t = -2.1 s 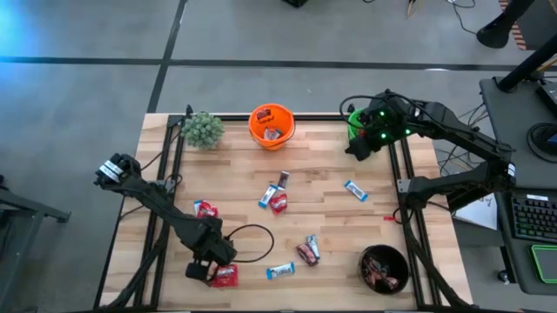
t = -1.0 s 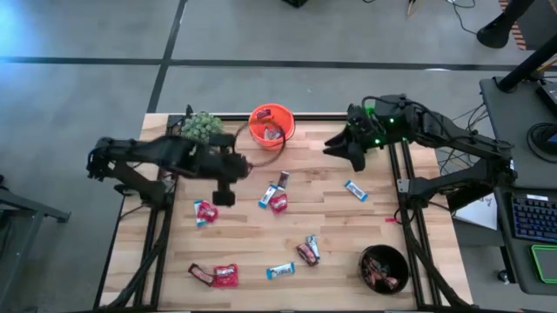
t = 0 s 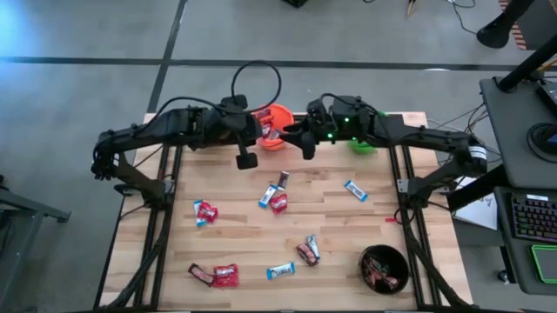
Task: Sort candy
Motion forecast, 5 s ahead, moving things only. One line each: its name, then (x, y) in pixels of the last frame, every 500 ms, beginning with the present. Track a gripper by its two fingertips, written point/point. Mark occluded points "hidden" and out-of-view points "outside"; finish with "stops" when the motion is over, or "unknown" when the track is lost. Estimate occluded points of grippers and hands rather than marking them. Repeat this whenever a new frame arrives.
red candy packet: (265, 130) (272, 128) (276, 128) (278, 127) (280, 126) (297, 121) (326, 113) hidden hidden (365, 130) (364, 133)
robot's left gripper: (265, 130)/(265, 130) (272, 131)/(272, 131) (277, 128)/(277, 128) (278, 124)/(278, 124) (278, 121)/(278, 124) (266, 112)/(268, 125) (248, 117)/(250, 129) (244, 120)/(245, 132) (239, 123)/(240, 135) stops
robot's right gripper: (281, 135)/(283, 129) (275, 128)/(278, 121) (275, 127)/(278, 121) (276, 125)/(278, 122) (277, 124)/(277, 123) (287, 121)/(287, 121) (323, 108)/(323, 108) (351, 110)/(352, 109) (374, 114)/(375, 114) (374, 114)/(377, 112) (372, 115)/(379, 111)

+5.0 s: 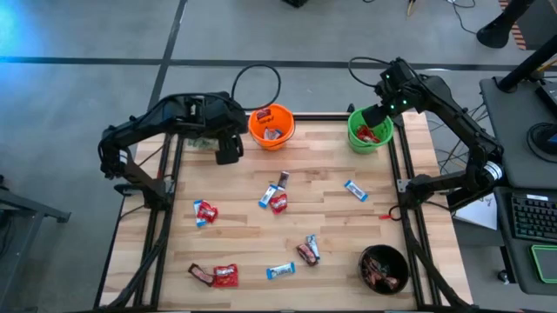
robot's left gripper: (238, 123)/(239, 136) (253, 140)/(252, 154) (268, 159)/(268, 172) (274, 178)/(274, 189) (275, 191)/(276, 202) (275, 191)/(277, 202) (278, 193)/(280, 204) (278, 194)/(280, 205) (275, 197)/(277, 207) (277, 200)/(278, 209) (278, 202)/(278, 204)
robot's right gripper: (372, 115)/(379, 111) (373, 118)/(381, 114) (377, 124)/(385, 120) stops

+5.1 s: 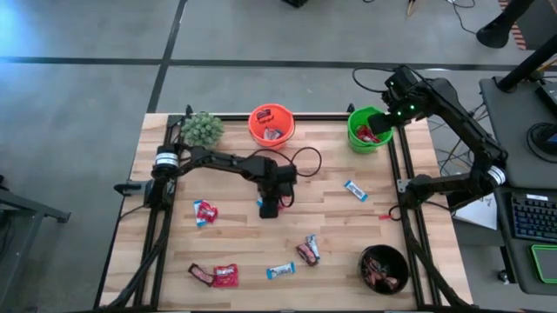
red candy packet: (280, 201) (294, 189) (300, 132) (304, 113) (305, 106) (305, 105) (306, 105) (307, 108) (328, 109) (348, 110) (369, 111)
robot's left gripper: (275, 202)/(275, 203) (293, 187)/(293, 187) (297, 131)/(297, 131) (300, 113)/(300, 113) (302, 107)/(302, 107) (303, 106)/(303, 106) (303, 105)/(303, 105) (301, 106)/(301, 109) (291, 99)/(291, 109) (282, 105)/(283, 114) (279, 107)/(279, 117)
robot's right gripper: (378, 127)/(387, 124) (374, 128)/(381, 125) (350, 116)/(354, 114) (330, 105)/(332, 103) (311, 108)/(314, 105) (304, 108)/(307, 105) (306, 107)/(306, 106) (307, 108)/(307, 108) (327, 110)/(327, 109) (357, 114)/(357, 113) (374, 113)/(374, 112)

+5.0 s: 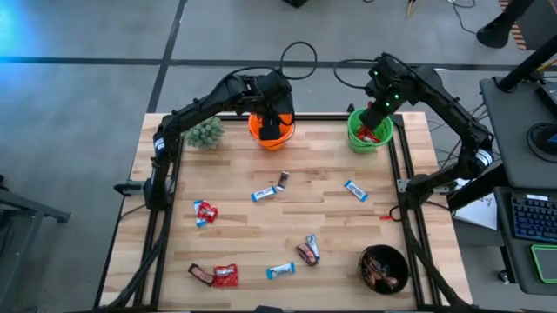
red candy packet: (369, 111) (367, 118) (365, 125) stops
robot's left gripper: (279, 107)/(279, 117) (275, 109)/(276, 119) (271, 112)/(272, 122) (261, 118)/(262, 128) (268, 136)/(269, 145) (271, 144)/(271, 156) (274, 179)/(270, 191) (287, 205)/(280, 217) (287, 217)/(281, 229) (276, 203)/(270, 216) (270, 196)/(265, 209)
robot's right gripper: (374, 113)/(374, 112) (375, 115)/(378, 112) (373, 116)/(379, 110) (373, 114)/(378, 110) (372, 114)/(377, 109) (377, 121)/(383, 117) (370, 132)/(376, 128) (368, 140)/(374, 136) (365, 147)/(372, 144) (355, 169)/(361, 165) (336, 199)/(342, 194)

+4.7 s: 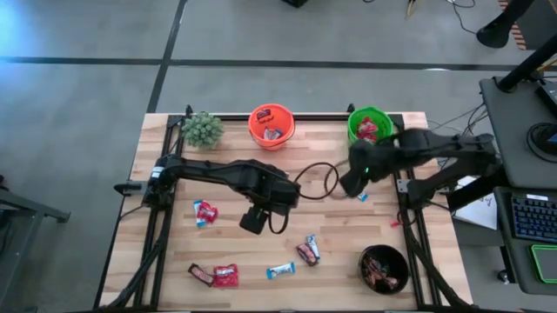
robot's left gripper: (271, 199)/(265, 212) (271, 192)/(265, 205) (271, 178)/(266, 191) (268, 163)/(264, 177) (263, 152)/(261, 166) stops
robot's right gripper: (349, 181)/(356, 176) (331, 209)/(337, 203) (324, 227)/(329, 221) (316, 238)/(321, 231) (308, 248)/(313, 241) (304, 253)/(309, 247) (304, 256)/(309, 249) (304, 257)/(308, 250) (306, 253)/(306, 253) (307, 252)/(307, 252) (332, 248)/(332, 248)

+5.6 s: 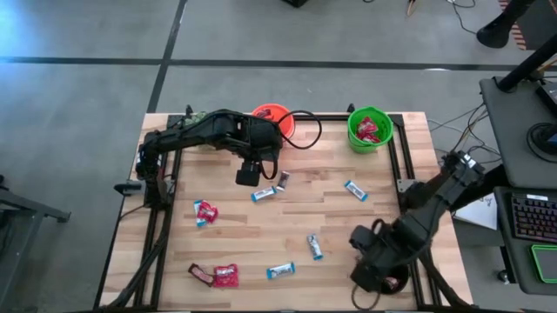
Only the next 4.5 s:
brown candy bar: (364, 263) (371, 263) (376, 263) hidden hidden hidden hidden hidden hidden hidden
robot's left gripper: (262, 150)/(260, 164) (263, 150)/(260, 164) (262, 147)/(260, 159) (263, 150)/(262, 163) (258, 156)/(260, 171) (262, 170)/(265, 183) (249, 185)/(253, 198) (237, 195)/(240, 207) (216, 200)/(219, 212) (208, 200)/(212, 212)
robot's right gripper: (368, 267)/(368, 267) (388, 267)/(388, 267) (388, 269)/(390, 267) (380, 265)/(386, 259) (370, 252)/(375, 244) (375, 248)/(377, 238) stops

